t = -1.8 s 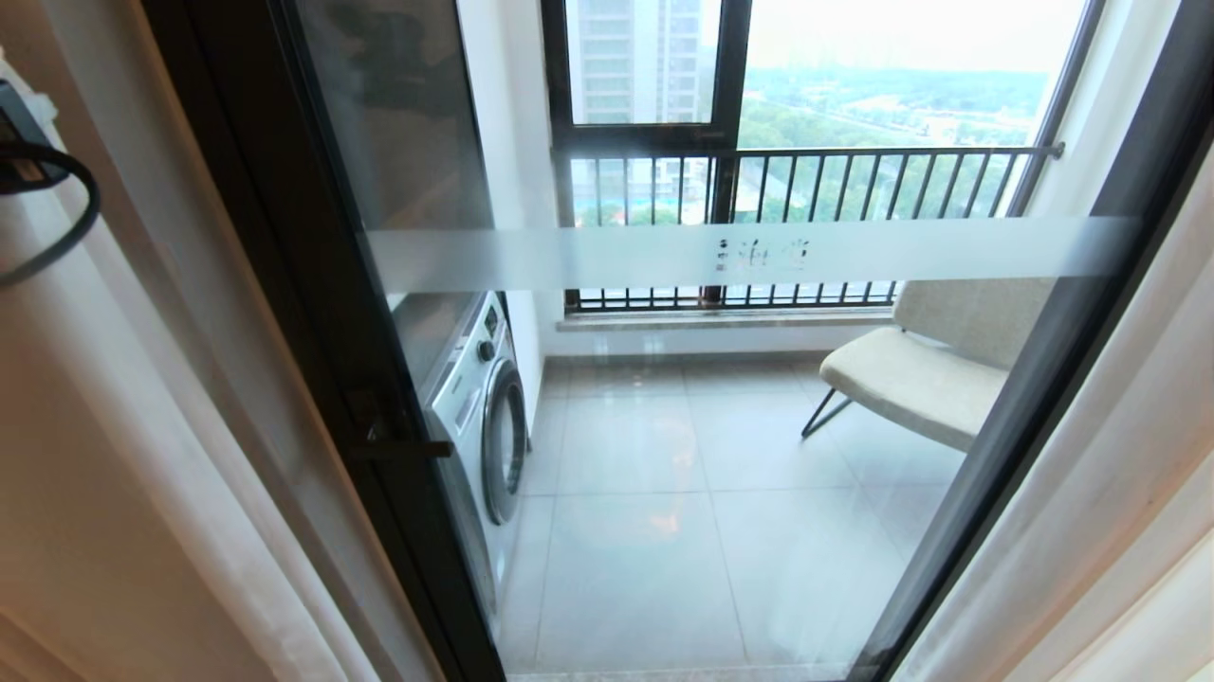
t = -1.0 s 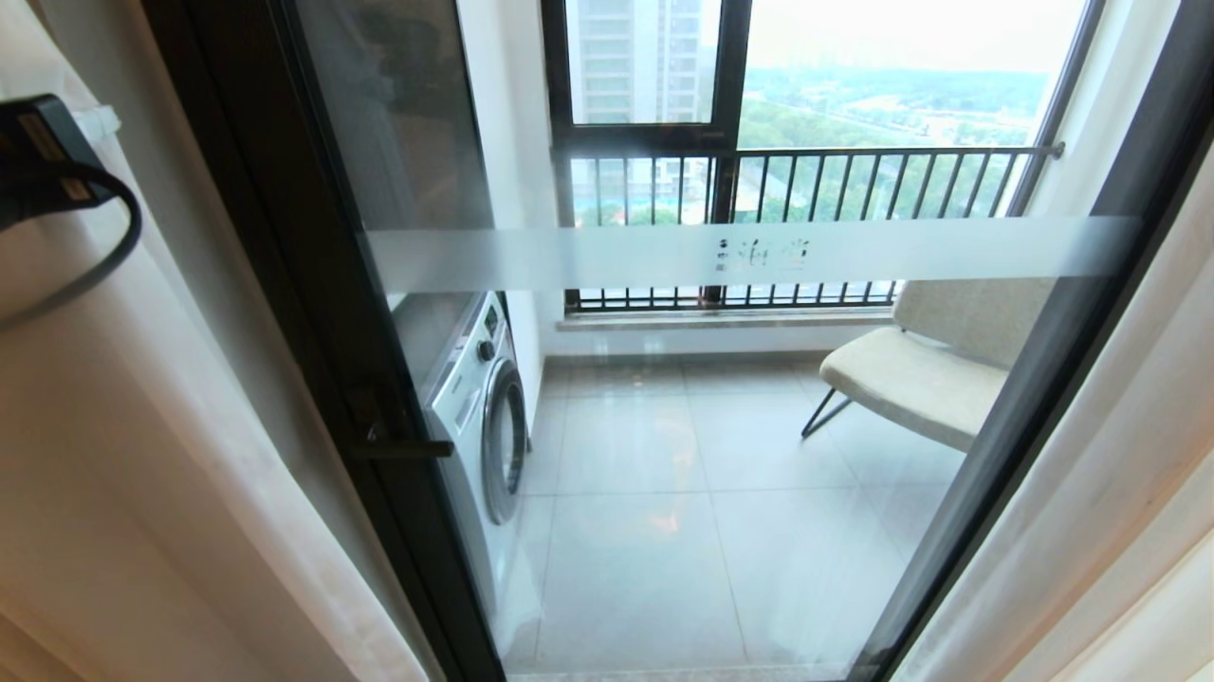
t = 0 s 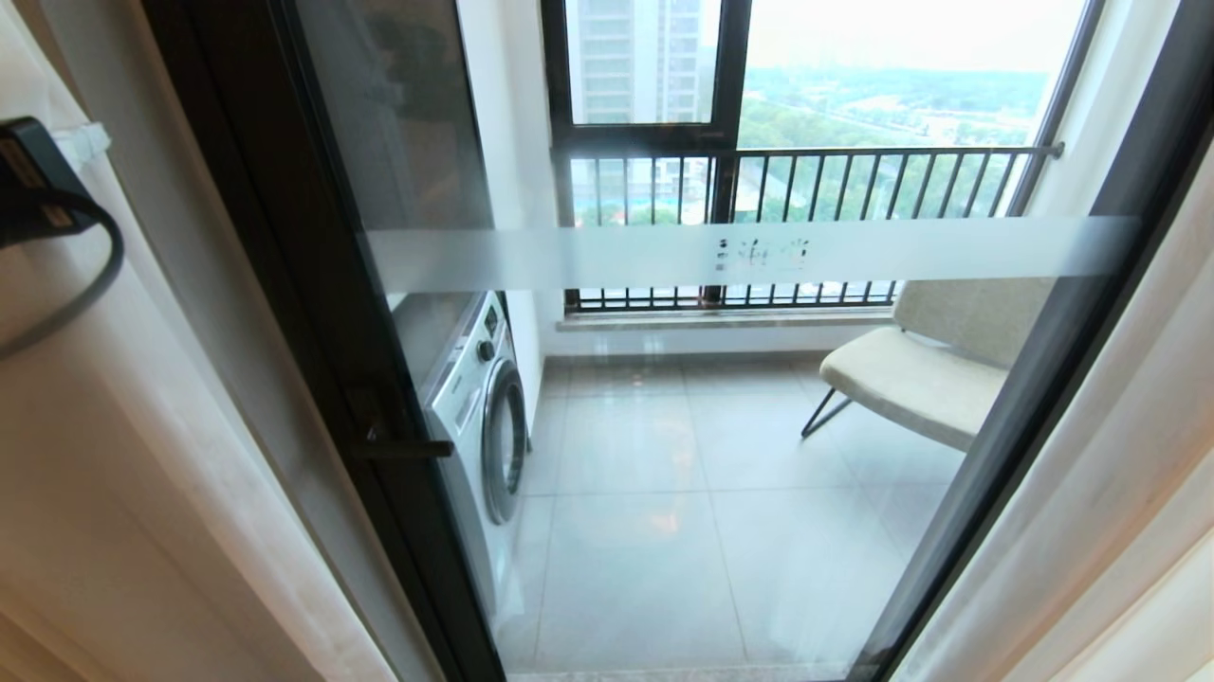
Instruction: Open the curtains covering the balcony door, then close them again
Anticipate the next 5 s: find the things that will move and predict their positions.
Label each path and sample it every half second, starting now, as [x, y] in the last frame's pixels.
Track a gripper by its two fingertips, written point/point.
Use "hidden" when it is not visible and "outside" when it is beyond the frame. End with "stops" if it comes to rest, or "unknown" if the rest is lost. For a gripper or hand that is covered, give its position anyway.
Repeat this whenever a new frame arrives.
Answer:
sheer white curtain panel: [133, 445] [126, 440] [124, 437] [122, 434] [121, 432] [123, 432] [123, 432] [122, 434] [120, 435] stops
brown heavy curtain: hidden hidden hidden hidden hidden hidden hidden hidden [1184, 655] [1171, 640] [1160, 625]
left gripper: [101, 129]/[106, 144] [102, 134]/[108, 149] [105, 140]/[111, 154] [108, 145]/[114, 159] [110, 148]/[116, 163] [108, 153]/[114, 167] [112, 153]/[118, 167] [108, 152]/[114, 166] [105, 150]/[110, 165] [96, 148]/[102, 163] [92, 142]/[98, 157]

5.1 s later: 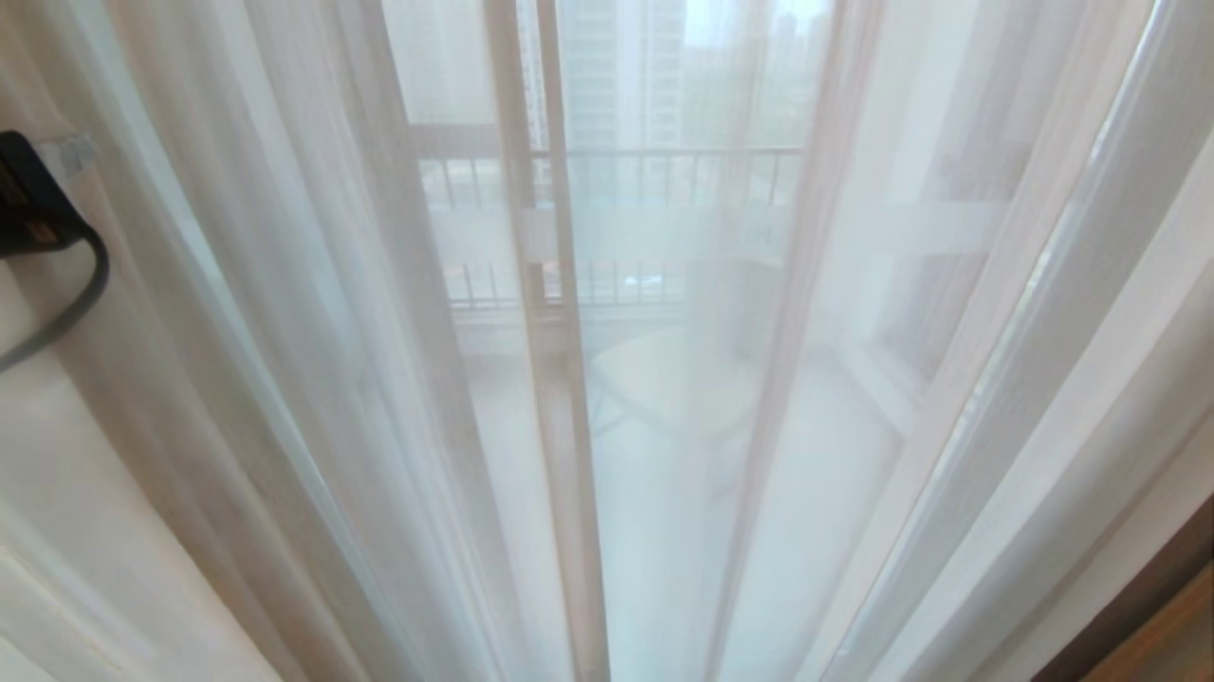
sheer white curtain panel: [110, 432] [158, 402] [206, 372] [260, 352] [269, 354] [241, 367] [195, 390] [161, 404] [144, 415] [132, 426] [121, 437]
left gripper: [91, 140]/[97, 155] [216, 109]/[222, 124] [341, 77]/[347, 93] [484, 69]/[488, 86] [514, 90]/[516, 115] [447, 111]/[445, 150] [325, 134]/[328, 181] [235, 153]/[245, 200] [194, 169]/[203, 213] [167, 185]/[172, 226] [140, 200]/[141, 239]

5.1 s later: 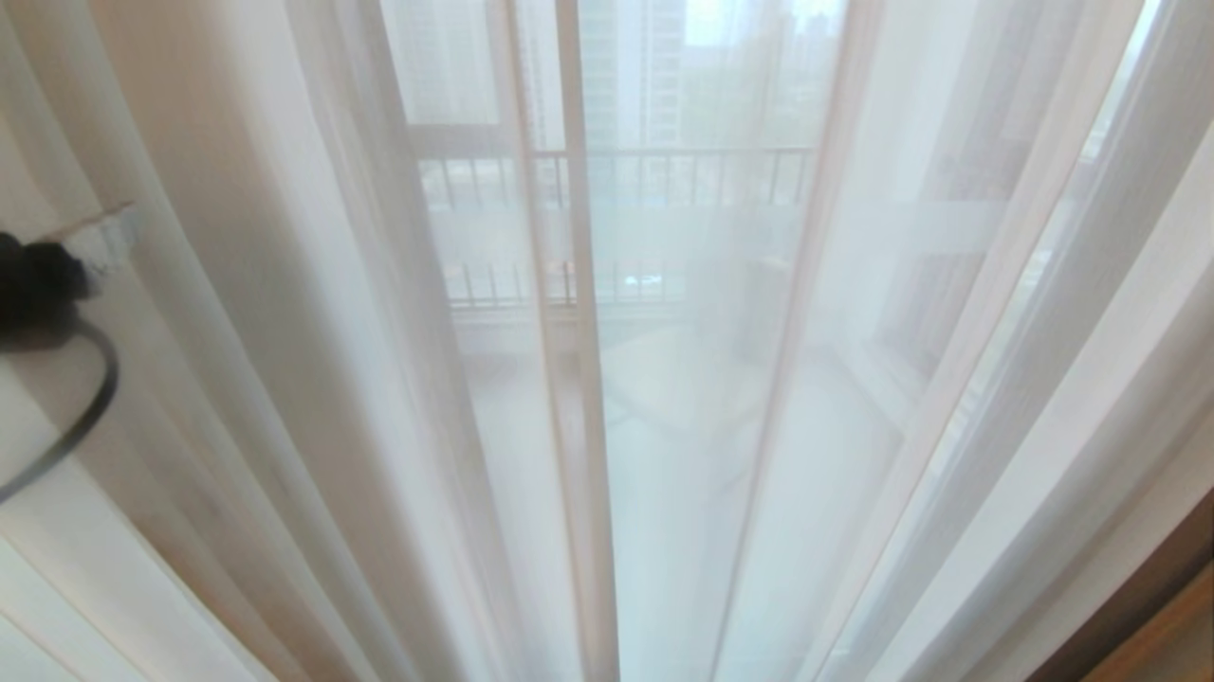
left gripper: [133, 205]/[133, 243] [38, 253]/[46, 272] outside outside outside outside outside outside outside outside outside

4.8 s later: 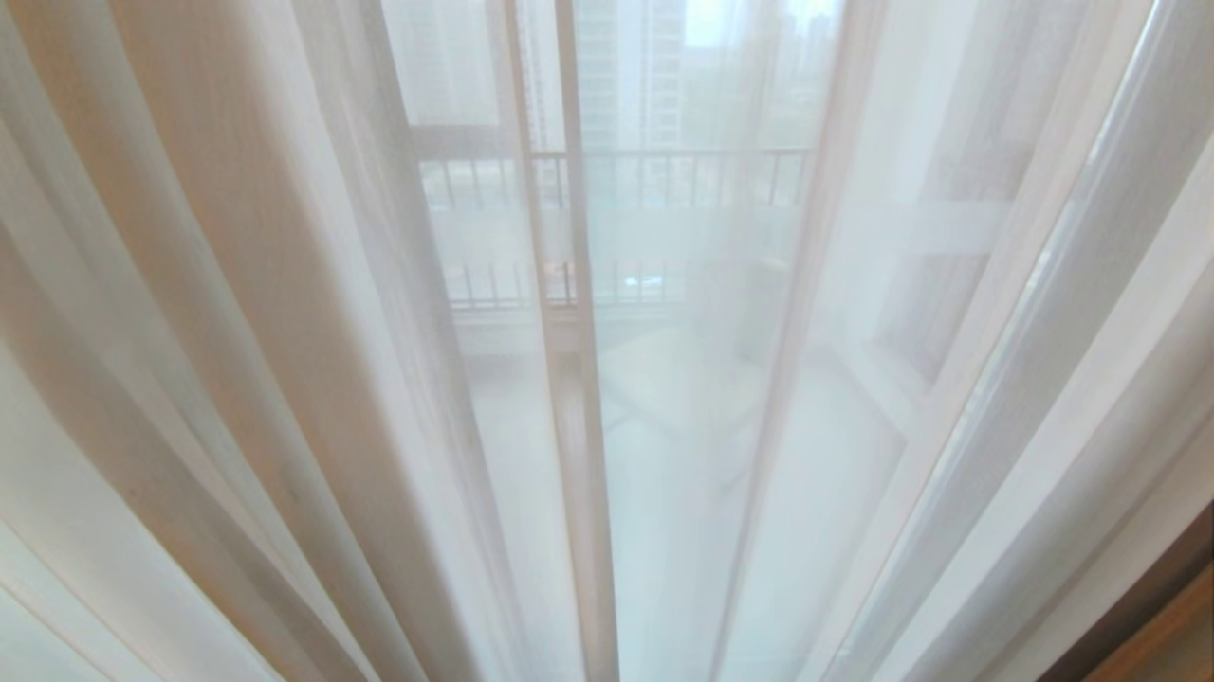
sheer white curtain panel: [129, 432] [129, 432] [129, 432] [129, 432] [129, 432] [129, 432] [129, 432] [129, 432] [124, 445] [107, 491] [93, 529]
brown heavy curtain: [1157, 621] [1157, 621] [1157, 621] [1157, 621] [1157, 621] [1157, 621] [1157, 621] [1157, 621] [1151, 610] [1131, 564] [1113, 498]

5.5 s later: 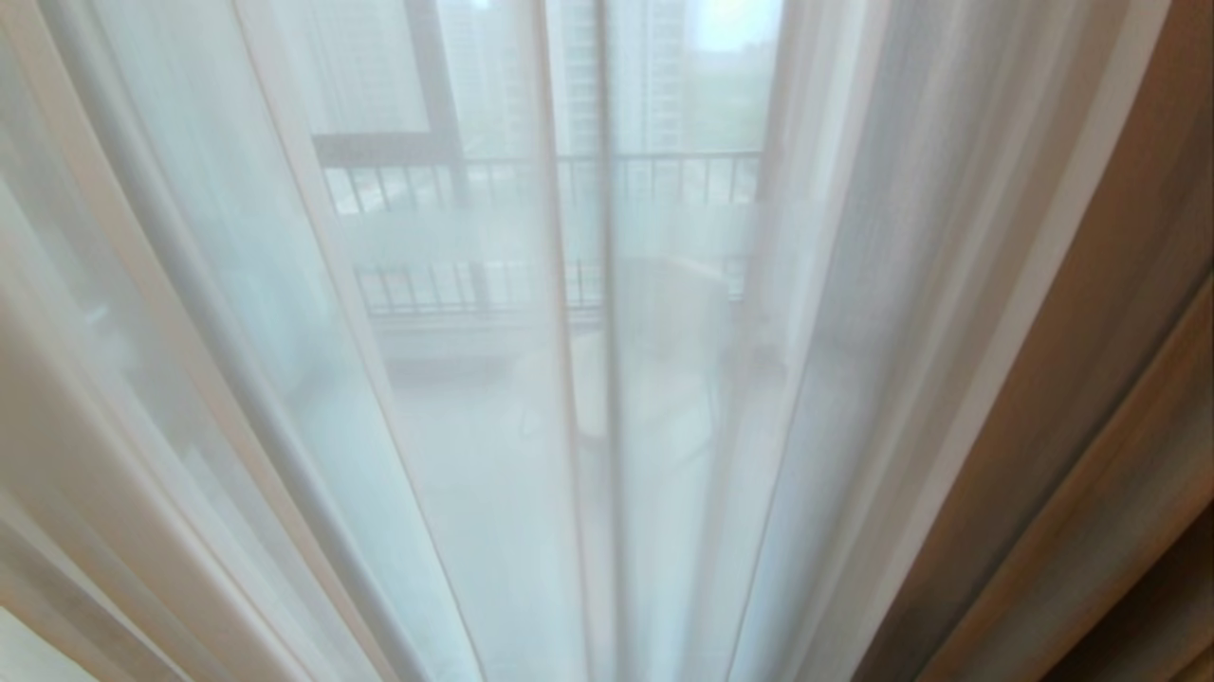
sheer white curtain panel: [80, 565] [71, 585] [66, 597] stops
brown heavy curtain: [1096, 436] [1077, 412] [1066, 398] stops

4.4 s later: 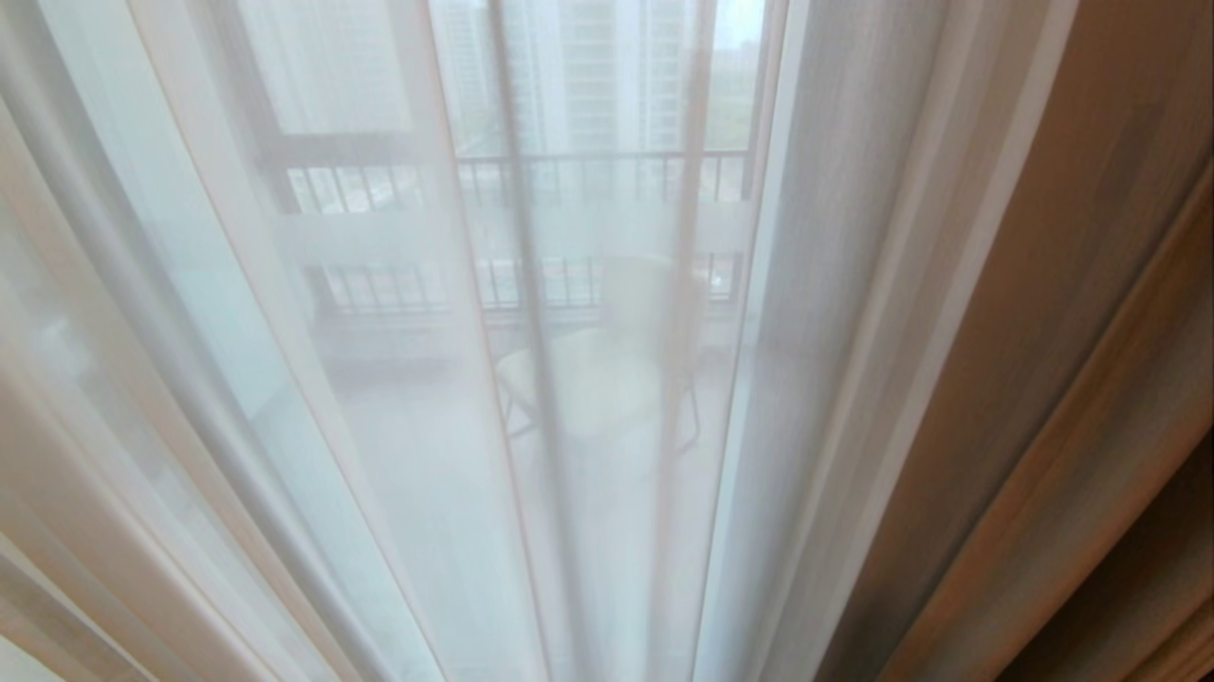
brown heavy curtain: [1066, 398] [1066, 398] [1066, 398] [1066, 398] [1068, 399] [1069, 399] [1066, 397] [1050, 393] [1029, 381] [1006, 368] [986, 364]
right gripper: outside outside outside outside outside outside [1164, 98]/[1174, 83] [1078, 78]/[1087, 63] [995, 69]/[1003, 55] [914, 64]/[922, 50] [848, 61]/[856, 47]

